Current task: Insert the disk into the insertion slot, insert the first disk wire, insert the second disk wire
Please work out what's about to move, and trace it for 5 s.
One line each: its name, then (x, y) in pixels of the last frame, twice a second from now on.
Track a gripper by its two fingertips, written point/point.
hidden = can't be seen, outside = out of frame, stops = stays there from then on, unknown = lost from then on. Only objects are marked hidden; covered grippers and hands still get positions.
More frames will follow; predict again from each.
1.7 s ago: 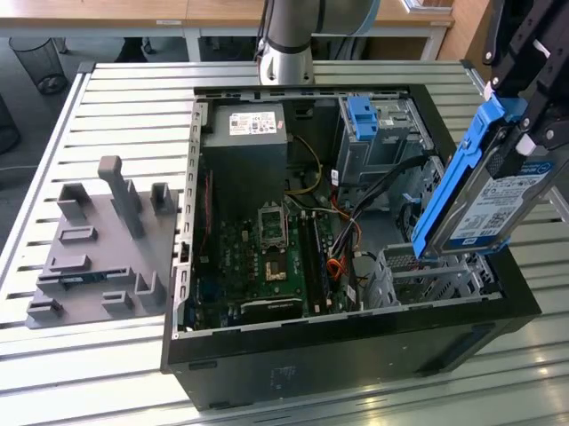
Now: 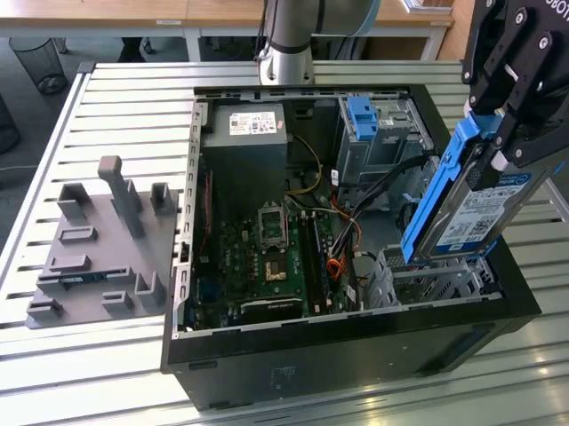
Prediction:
hard disk in blue caddy: (480, 193) (474, 196) (469, 199) (463, 202) (461, 204) (458, 205) (455, 207) (452, 209) (450, 213) (447, 216) (445, 220)
gripper: (461, 150)/(478, 173) (456, 154)/(472, 176) (450, 158)/(466, 180) (447, 164)/(462, 186) (444, 165)/(458, 187) (441, 166)/(455, 188) (439, 169)/(453, 190) (437, 172)/(451, 193) (435, 175)/(449, 197) (433, 179)/(447, 200) (432, 182)/(445, 204)

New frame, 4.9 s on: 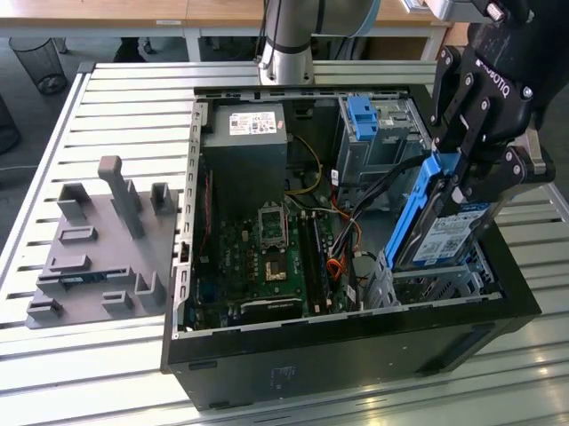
hard disk in blue caddy: (445, 219) (443, 223) (441, 226) (439, 229) (437, 231) (436, 233) (435, 234) stops
gripper: (432, 182)/(446, 203) (431, 185)/(444, 206) (429, 188)/(443, 209) (428, 191)/(441, 212) (427, 194)/(440, 215) (426, 196)/(439, 217) (426, 198)/(438, 218) stops

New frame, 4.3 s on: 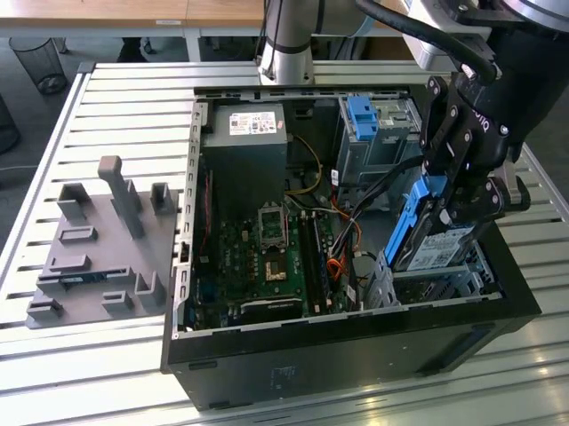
hard disk in blue caddy: (434, 236) (433, 237) (433, 238) (432, 239) (432, 241) (431, 242) (429, 245) (428, 247) (427, 249) (425, 251) (424, 253)
gripper: (425, 200)/(437, 221) (424, 201)/(437, 222) (424, 202)/(436, 222) (423, 203)/(436, 223) (423, 204)/(435, 225) (422, 206)/(434, 227) (421, 209)/(433, 229) (420, 211)/(432, 232) (419, 214)/(431, 234) (418, 217)/(430, 237) (417, 220)/(428, 240)

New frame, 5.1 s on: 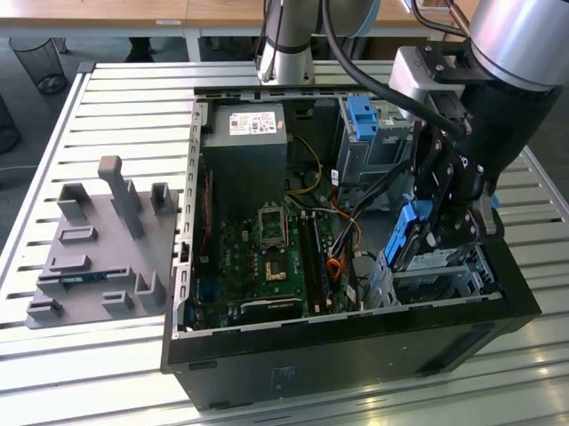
hard disk in blue caddy: (424, 254) (422, 256) (421, 258) (420, 260) (419, 263) (417, 267) (414, 272) (412, 276) (410, 280) stops
gripper: (416, 221)/(428, 241) (415, 223)/(427, 243) (414, 226)/(425, 246) (413, 229)/(424, 248) (412, 231)/(423, 251) (411, 233)/(422, 253) (411, 235)/(421, 254) (410, 237)/(421, 256) (408, 235)/(422, 260) (408, 236)/(421, 261) (411, 242)/(418, 255)

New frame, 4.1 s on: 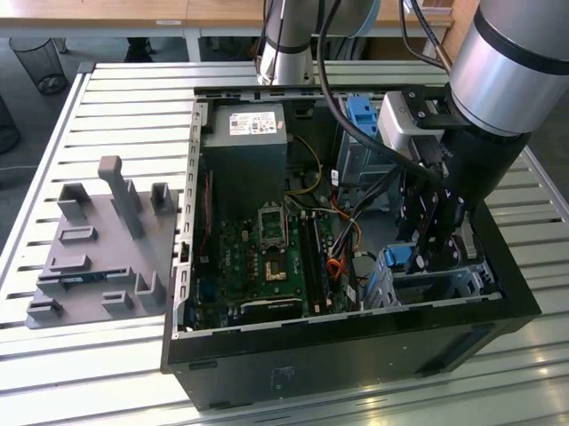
gripper: (408, 235)/(422, 260) (408, 236)/(421, 260) (411, 243)/(417, 254) (415, 248)/(415, 248) (415, 247)/(416, 247) (416, 247)/(416, 247) (416, 246)/(416, 246) (418, 242)/(418, 242) (417, 238)/(418, 238) (421, 234)/(421, 234) (424, 229)/(425, 229)

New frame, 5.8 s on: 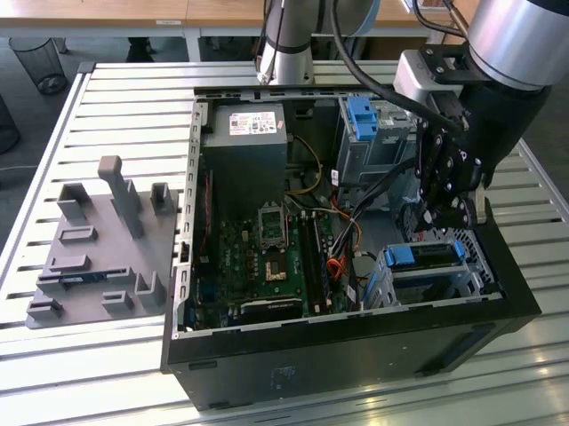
gripper: (424, 219)/(424, 220) (426, 214)/(426, 215) (429, 211)/(429, 212) (435, 210)/(435, 210) (442, 208)/(442, 208) (443, 207)/(443, 208) (440, 203)/(445, 212) (444, 203)/(448, 212) (445, 204)/(449, 214) (447, 208)/(451, 217) (448, 210)/(453, 219)

